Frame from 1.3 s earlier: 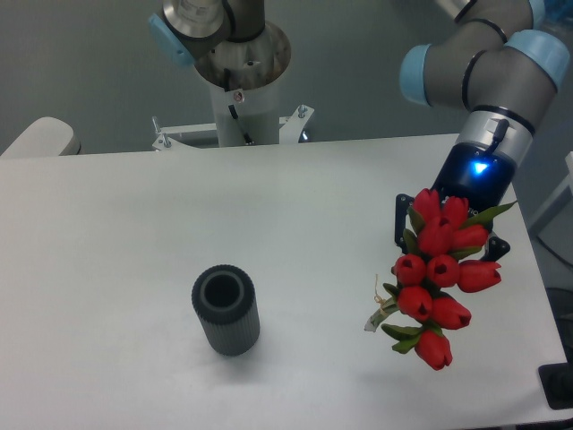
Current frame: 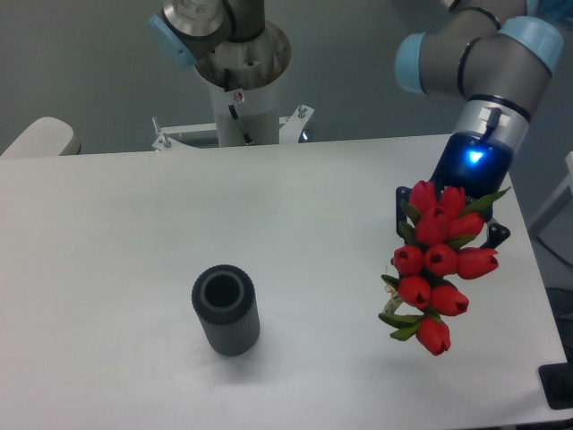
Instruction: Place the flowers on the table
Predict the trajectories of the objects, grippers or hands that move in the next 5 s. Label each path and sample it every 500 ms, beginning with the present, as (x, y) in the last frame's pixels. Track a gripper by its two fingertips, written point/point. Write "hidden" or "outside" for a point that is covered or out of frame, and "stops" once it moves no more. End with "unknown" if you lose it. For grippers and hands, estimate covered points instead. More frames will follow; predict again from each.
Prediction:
red tulip bouquet: (437, 264) (415, 261) (385, 262) (360, 257) (351, 249) (344, 252) (336, 252) (326, 243) stops
gripper: (433, 291)/(403, 277) (430, 275)/(403, 265) (414, 272)/(393, 261) (391, 257)/(375, 245) (376, 246)/(362, 233) (366, 254)/(353, 240) (376, 260)/(346, 231) (396, 265)/(362, 235) (412, 279)/(371, 247) (391, 320)/(346, 283) (356, 356)/(307, 318)

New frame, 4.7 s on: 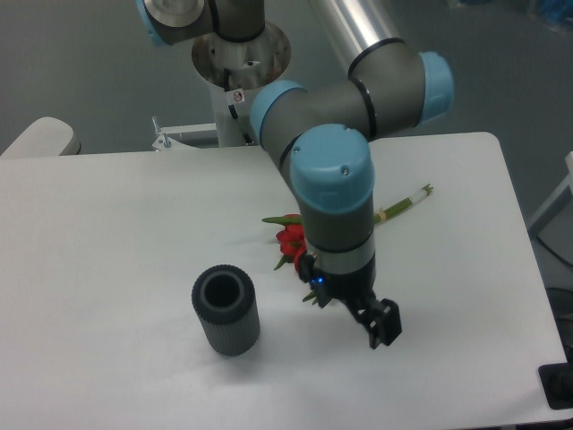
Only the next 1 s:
gripper: (374, 343)/(326, 306) (349, 361)/(300, 323) (350, 361)/(300, 323)

